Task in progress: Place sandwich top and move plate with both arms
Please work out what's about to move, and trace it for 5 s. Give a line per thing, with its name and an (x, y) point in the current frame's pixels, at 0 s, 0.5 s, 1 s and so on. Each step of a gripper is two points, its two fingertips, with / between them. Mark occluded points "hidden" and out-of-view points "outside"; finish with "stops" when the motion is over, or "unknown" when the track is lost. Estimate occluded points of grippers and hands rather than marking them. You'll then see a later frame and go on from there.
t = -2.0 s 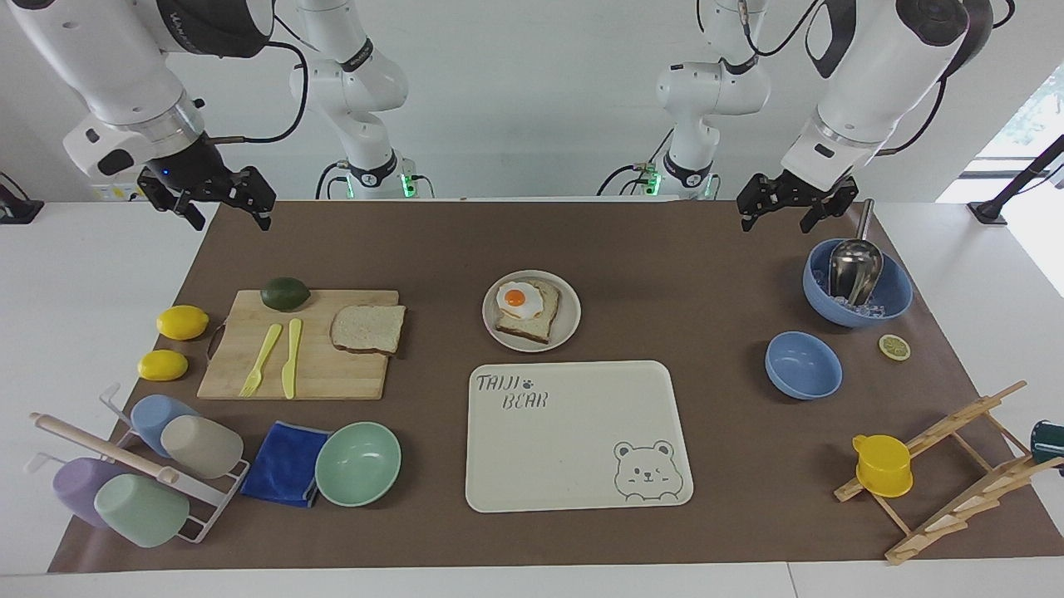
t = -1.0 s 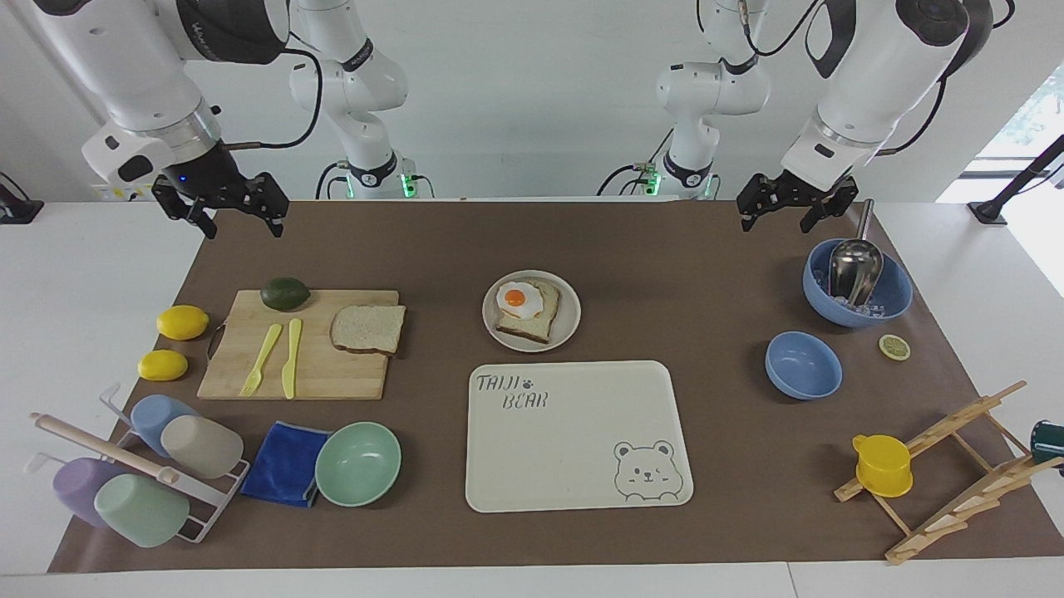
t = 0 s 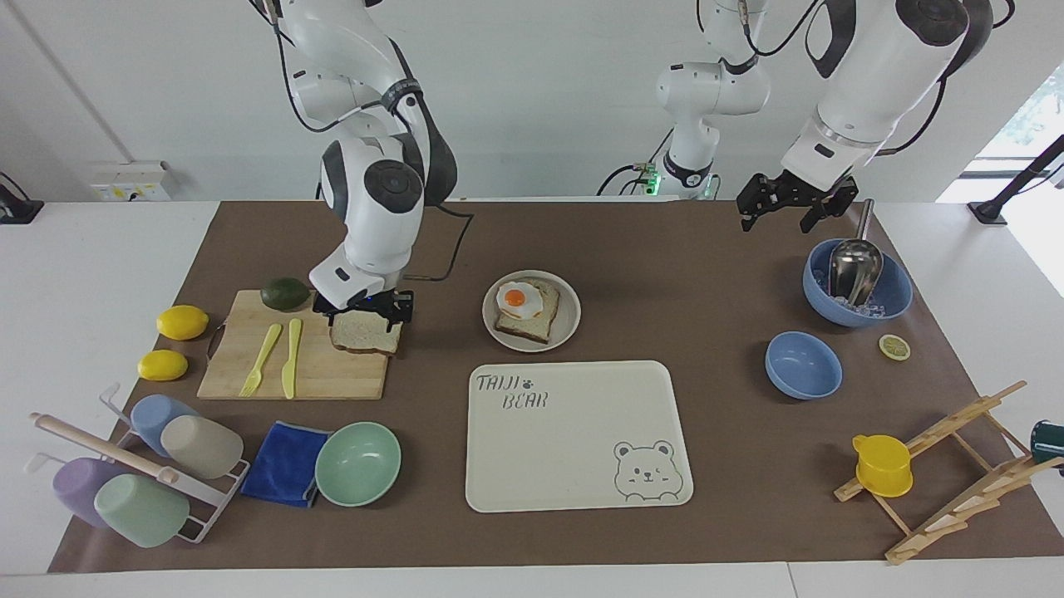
plain bread slice: (367, 329) (367, 329) (367, 329) (367, 329) (367, 329) (367, 324) (431, 295) (486, 287) (504, 296) (522, 308) (525, 311)
robot's right gripper: (348, 325)/(397, 332) (382, 325)/(427, 333) (376, 323)/(419, 332) (379, 323)/(413, 330) (383, 323)/(399, 326) (389, 315)/(395, 316) (452, 272)/(457, 273) (504, 271)/(508, 271) (540, 279)/(544, 279) (538, 293)/(550, 294) (520, 291)/(566, 291)

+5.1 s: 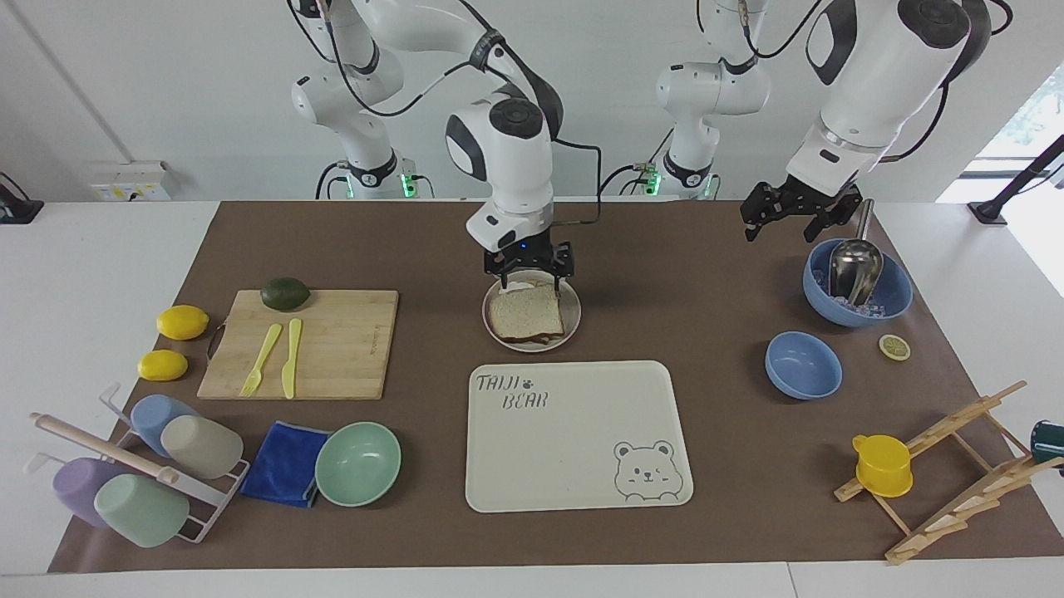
robot's left gripper: (753, 236)/(807, 236) (745, 242)/(797, 243) (687, 245)/(737, 251) (636, 272)/(683, 277) (590, 294)/(632, 292) (578, 307)/(615, 301) (569, 315)/(598, 311) (569, 314)/(591, 312) (572, 314)/(585, 313) stops
robot's right gripper: (510, 288)/(557, 289) (361, 250)/(412, 260) (288, 235)/(344, 238) (249, 232)/(307, 232) (242, 233)/(301, 233) (227, 233)/(284, 232) stops

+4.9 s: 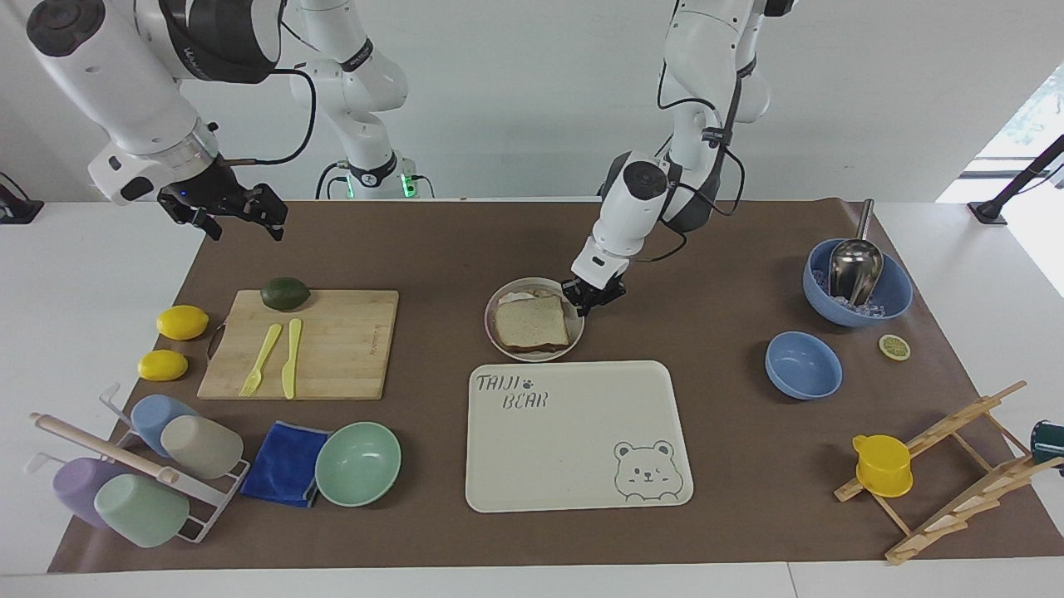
plain bread slice: (530, 322) (527, 327) (527, 326) (544, 334) (566, 365) (587, 424) (585, 432) stops
round white plate: (535, 319) (532, 324) (532, 322) (548, 329) (568, 360) (587, 418) (588, 426) stops
bread slice with fried egg: (530, 321) (527, 325) (527, 323) (543, 331) (564, 361) (583, 418) (583, 426) stops
robot's left gripper: (578, 315)/(580, 315) (577, 317)/(579, 317) (574, 313)/(576, 313) (607, 320)/(608, 320) (632, 364)/(634, 364) (641, 403)/(642, 403) (641, 416)/(642, 416) (633, 419)/(659, 419) (692, 395)/(738, 394) (744, 309)/(798, 307) (760, 230)/(815, 229)

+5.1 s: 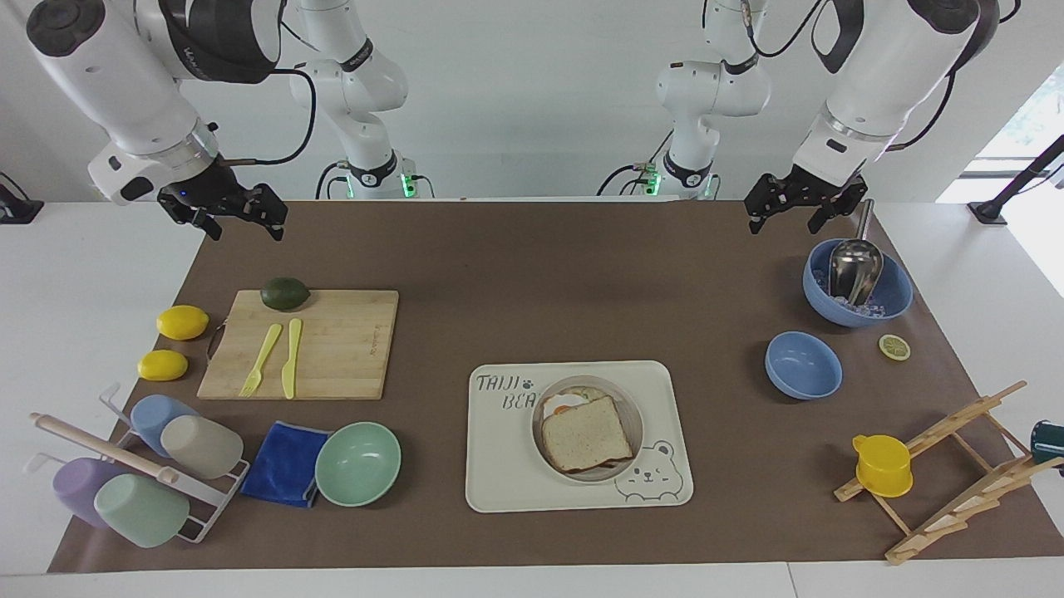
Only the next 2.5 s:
robot's left gripper: (758, 229)/(812, 228) (747, 229)/(801, 229) (731, 226)/(786, 228) (733, 226)/(788, 227) (735, 222)/(790, 223) (745, 219)/(800, 219)

